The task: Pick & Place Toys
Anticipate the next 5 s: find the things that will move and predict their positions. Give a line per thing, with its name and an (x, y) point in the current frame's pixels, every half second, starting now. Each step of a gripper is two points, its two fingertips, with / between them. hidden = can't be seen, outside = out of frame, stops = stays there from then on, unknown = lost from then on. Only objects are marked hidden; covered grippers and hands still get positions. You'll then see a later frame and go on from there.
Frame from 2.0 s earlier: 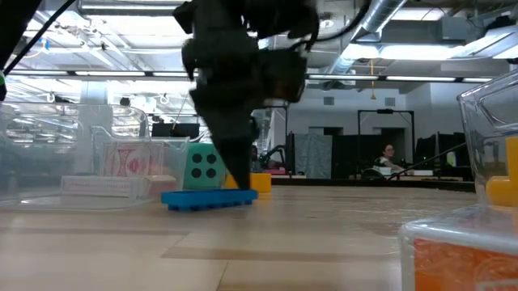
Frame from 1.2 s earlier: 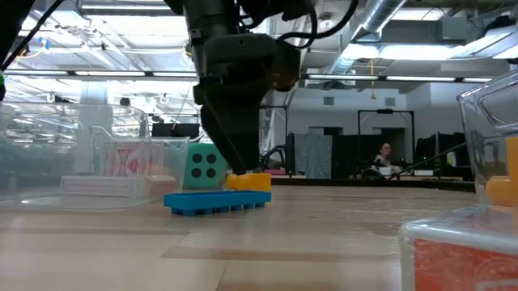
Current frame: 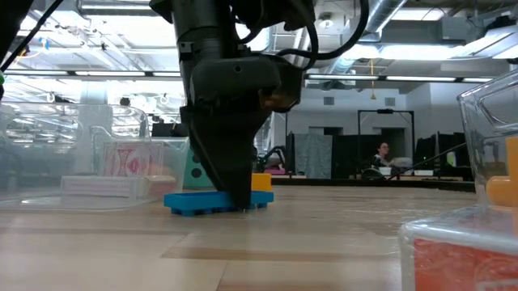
blue plastic toy brick plate: (219, 202) (248, 188) (288, 110) (296, 2) hidden hidden hidden hidden hidden hidden hidden
robot's left gripper: (234, 211)/(244, 215) (266, 207)/(273, 207) (313, 111)/(319, 92) outside outside outside outside (340, 5)/outside (335, 14)/outside (337, 12)/outside (346, 19)/outside

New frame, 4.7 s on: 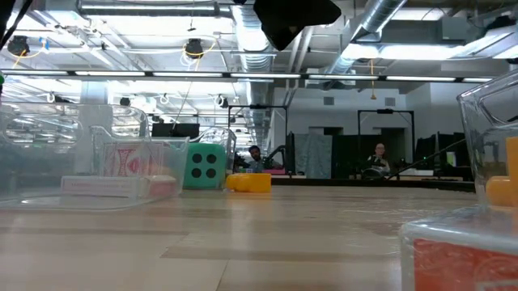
robot's left gripper: (338, 15)/outside (347, 20)/outside (350, 16)/outside (350, 16)/outside (353, 12)/outside (360, 20)/(360, 4) (316, 55)/(321, 73) (259, 145)/(249, 154) (264, 172)/(239, 185) (266, 168)/(242, 181) (267, 167)/(246, 178)
robot's right gripper: outside outside outside outside outside (454, 17)/(452, 21) (455, 27)/(452, 31) (452, 29)/(447, 30) stops

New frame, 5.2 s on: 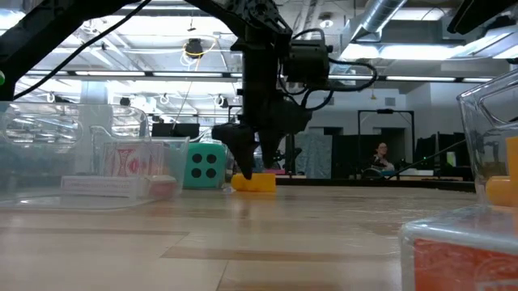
yellow toy block: (253, 183) (253, 183) (249, 175) (247, 183) (244, 182) (248, 181) (268, 181) (329, 50) (313, 45) (392, 167) (425, 199)
robot's left gripper: (268, 169)/(248, 179) (268, 174)/(252, 183) (267, 179)/(254, 184) (262, 185)/(248, 190) (259, 185)/(245, 191) (272, 187)/(265, 190) (298, 186)/(290, 188) (368, 37)/(360, 24) outside outside outside
robot's right gripper: (456, 31)/(448, 31) (456, 31)/(448, 31) (456, 31)/(448, 31) (456, 31)/(448, 31) (456, 30)/(448, 31) (456, 31)/(447, 31) (457, 31)/(447, 31) (455, 30)/(446, 29) (431, 15)/(429, 14) stops

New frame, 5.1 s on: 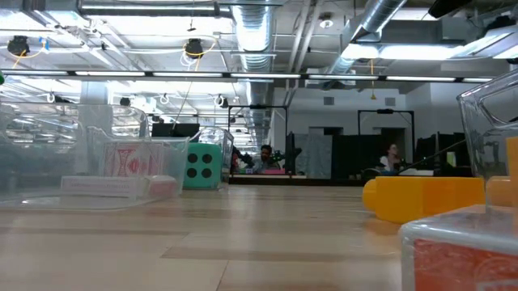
yellow toy block: (427, 200) (427, 200) (427, 200) (427, 200) (423, 200) (416, 198) (406, 136) (399, 44) hidden hidden hidden
robot's left gripper: outside outside (387, 97)/(450, 87) (382, 178)/(451, 186) (372, 199)/(434, 205) (381, 198)/(419, 203) (364, 149)/(393, 146) (369, 32)/outside outside outside outside
robot's right gripper: (431, 14)/(429, 13) (433, 15)/(430, 15) (438, 19)/(434, 19) (437, 20)/(433, 19) (437, 20)/(433, 19) (437, 20)/(433, 19) (435, 18)/(432, 18) outside outside outside outside

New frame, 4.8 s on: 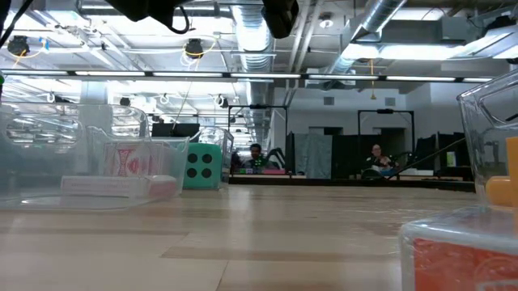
robot's right gripper: outside outside outside outside outside outside/(511, 22) outside outside outside (467, 12)/(457, 15) outside

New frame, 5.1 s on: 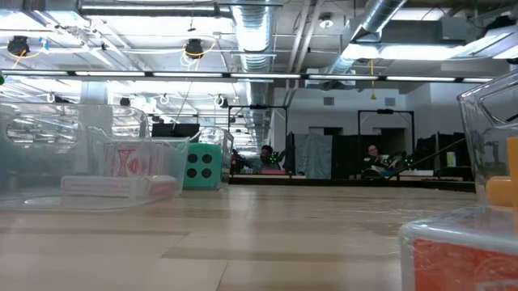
red and white playing card box: (479, 255) (479, 255) (479, 255) (479, 255) (479, 255) (476, 254) (478, 251) (485, 247) (487, 244) (483, 242) (481, 242)
robot's right gripper: outside outside outside/(419, 80) outside/(412, 76) outside outside/(458, 132) outside/(428, 206) outside/(408, 227) outside/(410, 224) outside/(410, 155) outside/(462, 157)

